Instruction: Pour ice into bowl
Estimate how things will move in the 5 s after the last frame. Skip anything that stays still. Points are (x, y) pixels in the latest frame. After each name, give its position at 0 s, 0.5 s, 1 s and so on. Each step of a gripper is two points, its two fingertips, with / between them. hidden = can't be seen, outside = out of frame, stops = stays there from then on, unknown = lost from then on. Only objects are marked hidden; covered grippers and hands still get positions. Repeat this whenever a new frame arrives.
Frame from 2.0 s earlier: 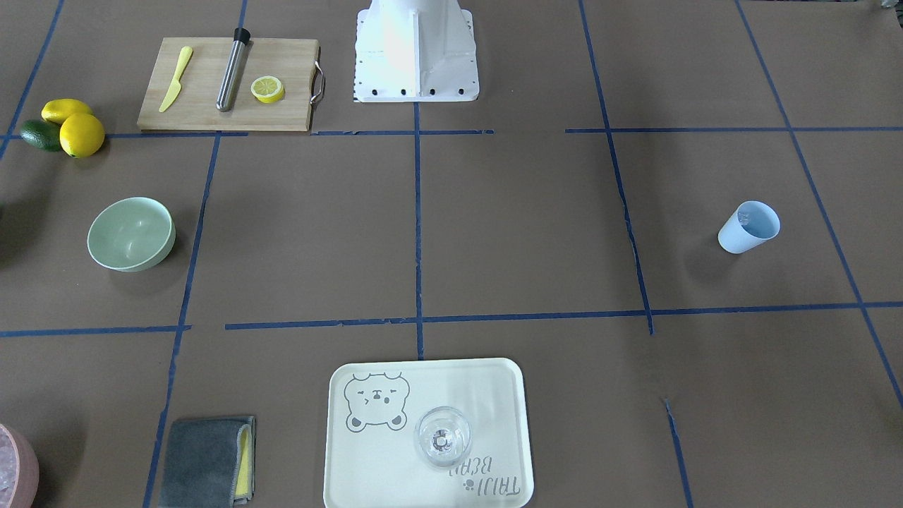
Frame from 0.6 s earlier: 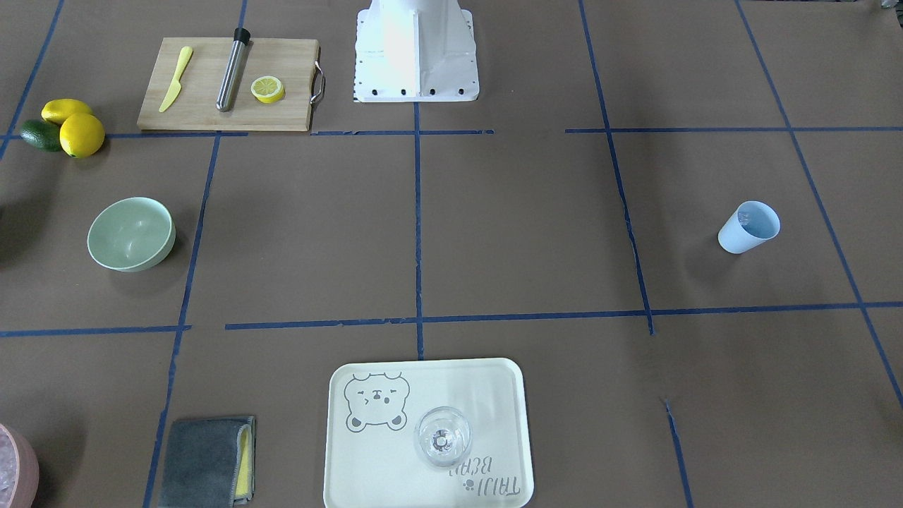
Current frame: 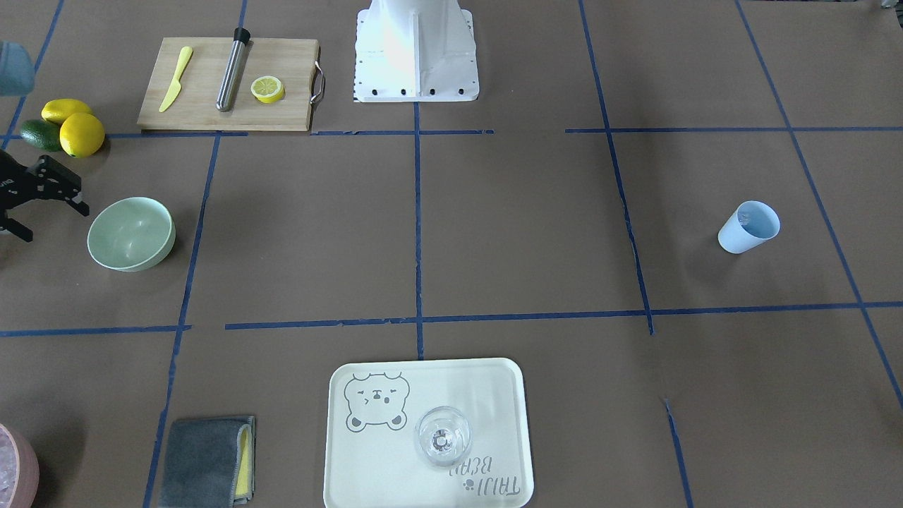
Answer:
light green bowl: (131, 234) (131, 234) (131, 234) (186, 233) (263, 232) (343, 229) (427, 224) (510, 218) (522, 217) stops
robot's right gripper: (84, 214)/(32, 238) (125, 234)/(74, 254) (121, 243)/(80, 257) (113, 250)/(110, 251) (179, 255)/(176, 256) (336, 238)/(334, 239) (455, 228)/(453, 228) (492, 220)/(488, 220) (514, 219)/(477, 221) (429, 253)/(372, 263) (131, 292)/(62, 319)

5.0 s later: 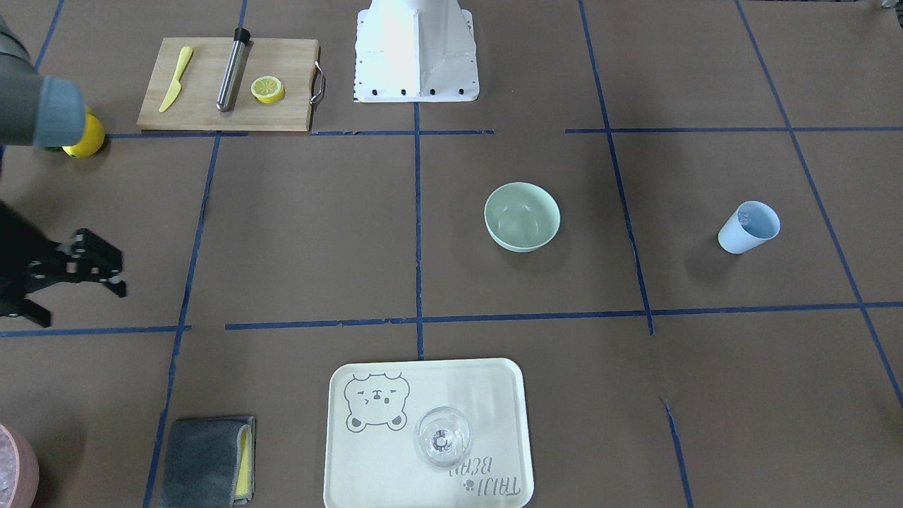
robot's left gripper: outside outside outside/(877, 193) (856, 211)/(799, 196) (809, 204)/(759, 198) (788, 202)/(740, 200) (778, 207)/(731, 206) (765, 221)/(720, 220) (766, 227)/(721, 228) (764, 232)/(723, 233) (774, 232)/(735, 235)
robot's right gripper: (131, 292)/(62, 319) outside outside outside outside stops

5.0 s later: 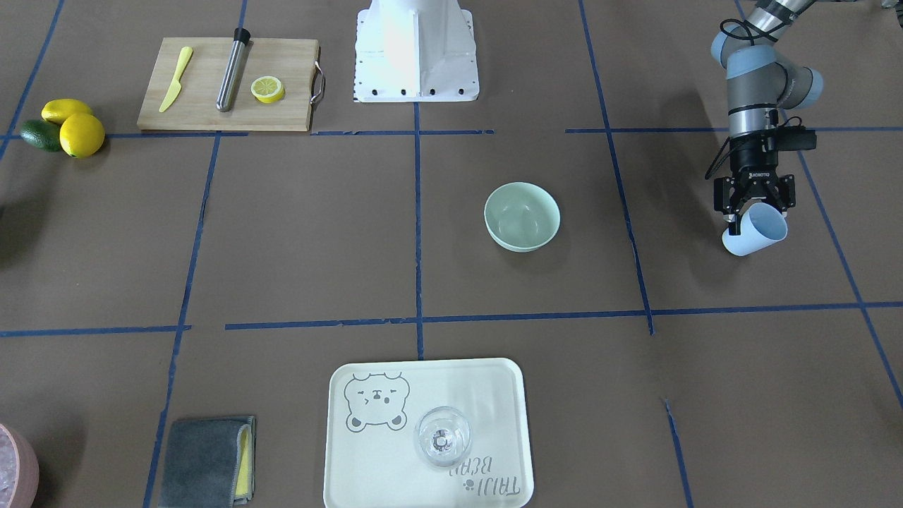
light blue cup: (755, 230) (751, 230) (747, 229) (737, 229) (694, 230) (651, 232) (615, 236) (597, 228) (578, 220) (570, 214) (566, 210)
clear ice cubes: hidden hidden hidden hidden hidden hidden (612, 233) hidden hidden hidden (516, 217)
robot's left gripper: (774, 232)/(735, 235) (772, 234)/(733, 237) (766, 238)/(729, 240) (754, 236)/(720, 237) (731, 222)/(689, 220) (678, 228)/(636, 226) (637, 248)/(603, 248) (606, 235)/(583, 238) (585, 225)/(573, 230) (574, 216)/(574, 224) (565, 213)/(574, 221)

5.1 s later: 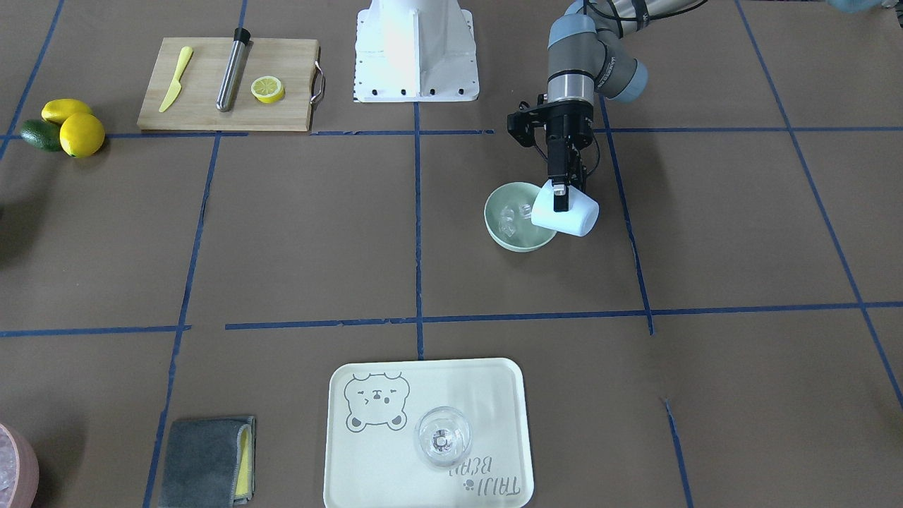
light blue cup: (564, 209) (563, 207) (562, 205) (553, 193) (542, 176) (540, 164) (597, 174) (654, 185) (693, 196) (717, 208) (742, 220)
robot's left gripper: (564, 212)/(574, 221) (564, 211)/(574, 220) (563, 210)/(574, 219) (563, 191)/(563, 206) (562, 181)/(538, 190) (552, 175)/(514, 168) (558, 176)/(521, 163) (651, 197)/(614, 189) (736, 208)/(701, 205) (776, 222)/(742, 224) (767, 231)/(734, 233)

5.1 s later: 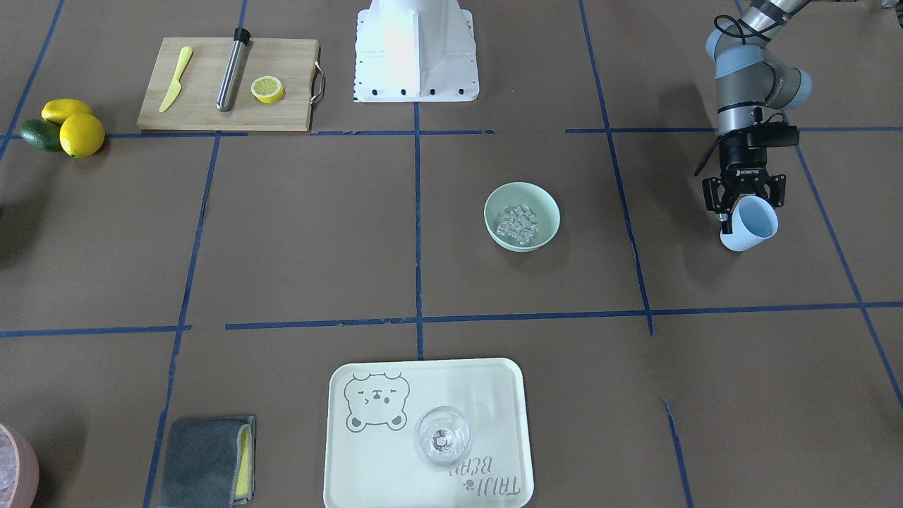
robot's left gripper: (762, 232)/(729, 234) (759, 231)/(722, 232) (784, 223)/(736, 221) (826, 224)/(770, 218) outside/(836, 218) outside outside outside outside stops
robot's right gripper: outside outside outside outside outside outside outside (47, 233)/outside (231, 204)/(176, 235) (395, 204)/(339, 223) (505, 227)/(451, 234)

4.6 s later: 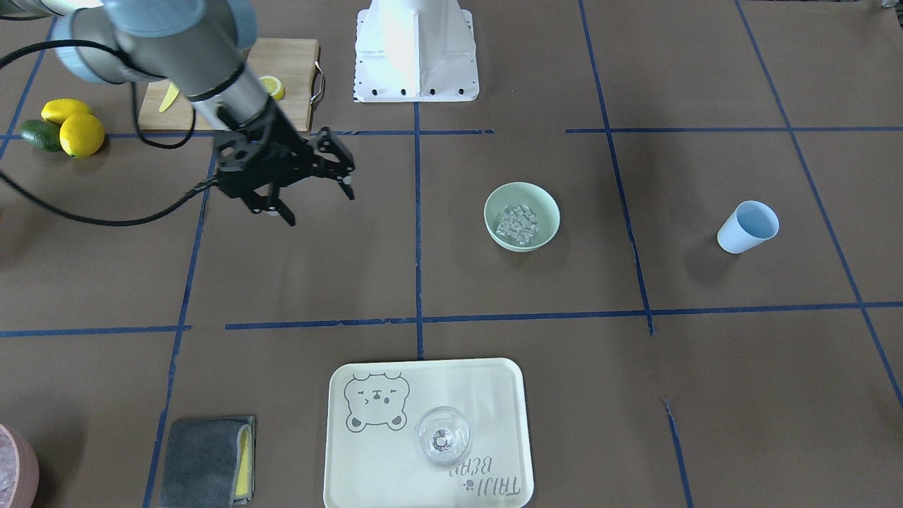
light green bowl: (522, 217) (522, 217) (522, 217) (521, 217) (521, 217) (513, 216) (434, 218) (304, 224) (219, 227) (141, 230) (130, 233)
clear ice cubes: (516, 224) (516, 224) (516, 224) (516, 224) (515, 224) (507, 223) (433, 226) (312, 231) (230, 232) (155, 233) (144, 236)
robot's right gripper: (413, 206)/(357, 223) (510, 229)/(457, 235) (511, 225)/(466, 230) (503, 223)/(464, 226) (488, 224)/(482, 225) (484, 222)/(482, 223) (420, 226)/(417, 227) (269, 238)/(266, 239) (135, 239)/(132, 240) (98, 246)/(95, 247) (104, 246)/(85, 256)

